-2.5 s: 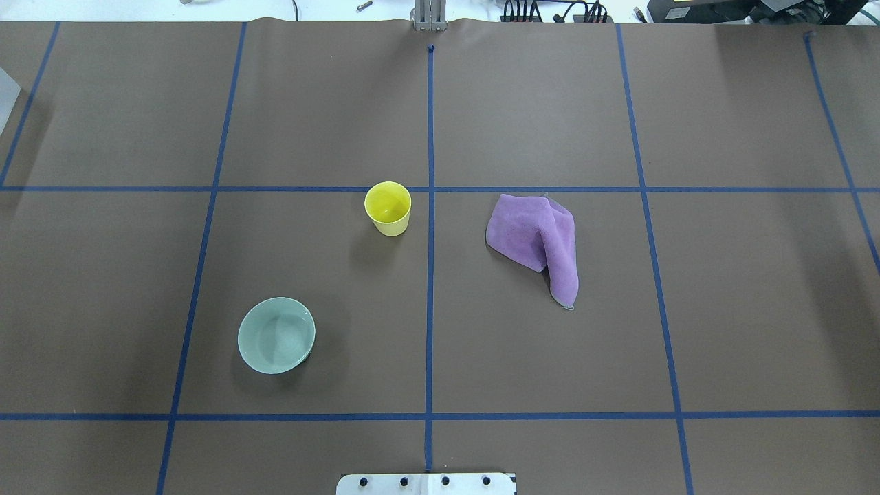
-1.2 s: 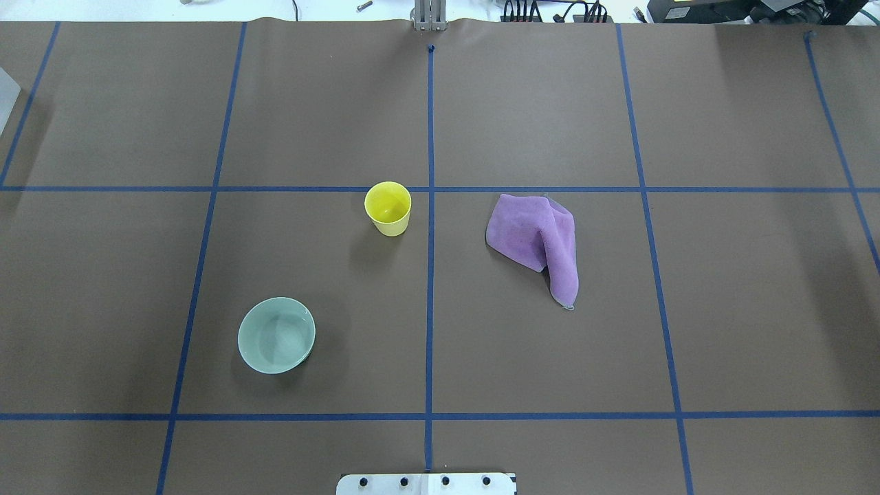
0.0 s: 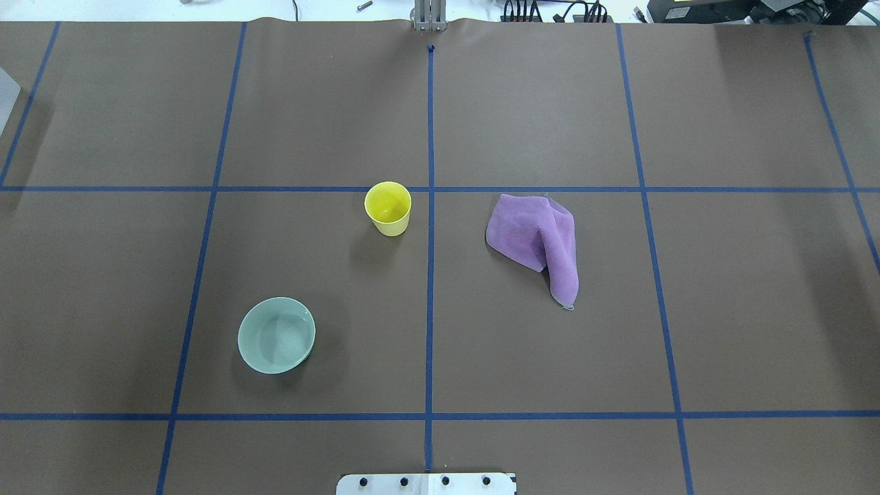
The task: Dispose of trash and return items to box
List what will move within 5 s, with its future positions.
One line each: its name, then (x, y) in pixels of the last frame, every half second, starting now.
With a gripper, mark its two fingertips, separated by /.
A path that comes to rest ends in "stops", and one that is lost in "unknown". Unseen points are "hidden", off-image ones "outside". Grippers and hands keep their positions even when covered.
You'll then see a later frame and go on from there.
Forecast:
pale green bowl: (276, 336) (276, 336) (276, 336) (276, 336) (276, 336) (276, 336) (276, 336) (277, 336) (278, 336) (277, 336) (256, 319)
robot's left gripper: outside outside outside outside (55, 258)/(120, 239) (169, 318)/(230, 305) (220, 323)/(276, 312) (215, 329)/(269, 320) (232, 340)/(264, 335) (248, 343)/(250, 342) (228, 339)/(230, 339)

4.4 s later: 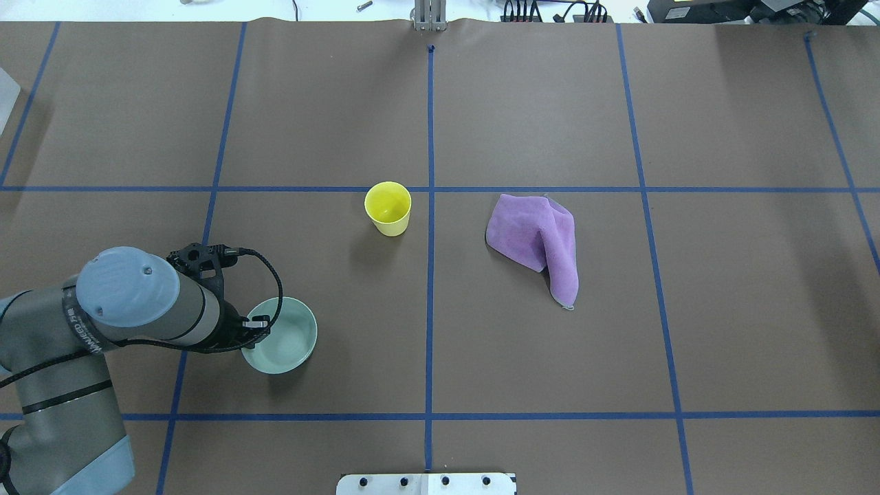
pale green bowl: (279, 336) (270, 338) (196, 233) (105, 124) (50, 67) hidden hidden hidden hidden hidden hidden
robot's left gripper: (244, 343)/(253, 342) (240, 346)/(241, 346) (174, 266)/(176, 266) (69, 121)/(71, 120) outside outside outside outside outside outside outside

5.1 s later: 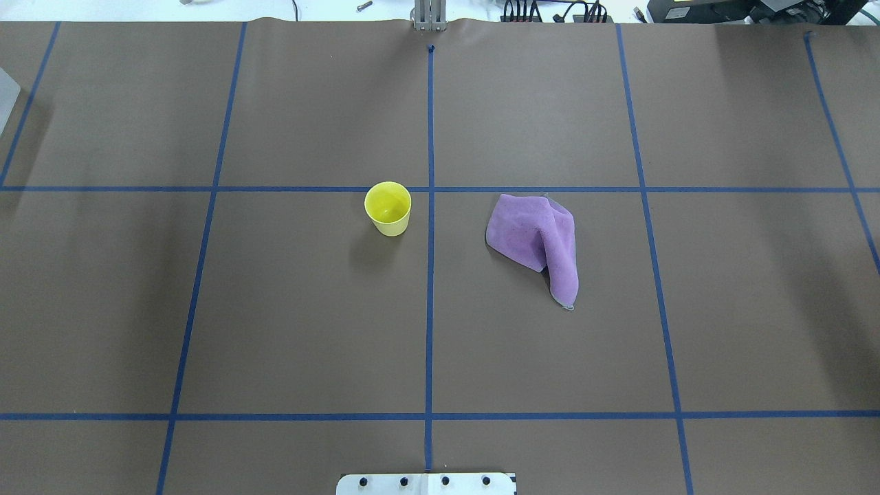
yellow cup: (388, 208) (388, 208) (388, 208) (388, 208) (388, 208) (386, 206) (365, 183) (345, 160) (315, 135) (177, 79) (87, 44)
robot's left gripper: outside (65, 83)/(112, 55) (205, 162)/(256, 141) (290, 193)/(341, 174) (321, 216)/(371, 197) (338, 217)/(383, 198) (360, 219)/(380, 211) (363, 198)/(365, 197) (263, 129)/(265, 128) (120, 74)/(122, 73) (49, 46)/(51, 45)
robot's right gripper: outside outside outside outside outside outside outside (829, 195)/outside (673, 188)/(729, 183) (566, 194)/(615, 193) (527, 241)/(574, 241)

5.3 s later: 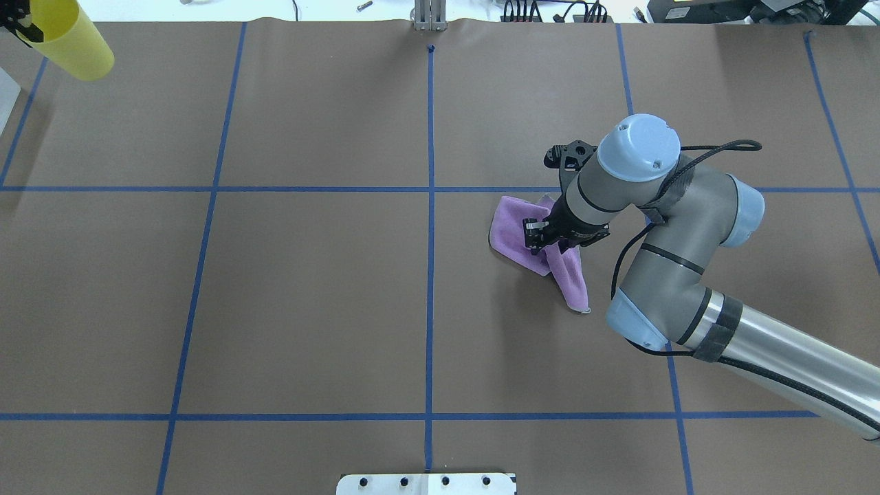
purple cloth: (540, 246) (602, 201) (663, 156) (732, 120) (819, 112) (876, 107) hidden hidden hidden hidden hidden
robot's left gripper: (36, 40)/(38, 40) outside outside outside outside outside outside outside outside outside outside
robot's right gripper: (530, 250)/(560, 249) (545, 225)/(548, 225) (629, 158)/(632, 158) (771, 112)/(774, 112) outside outside outside outside outside outside outside

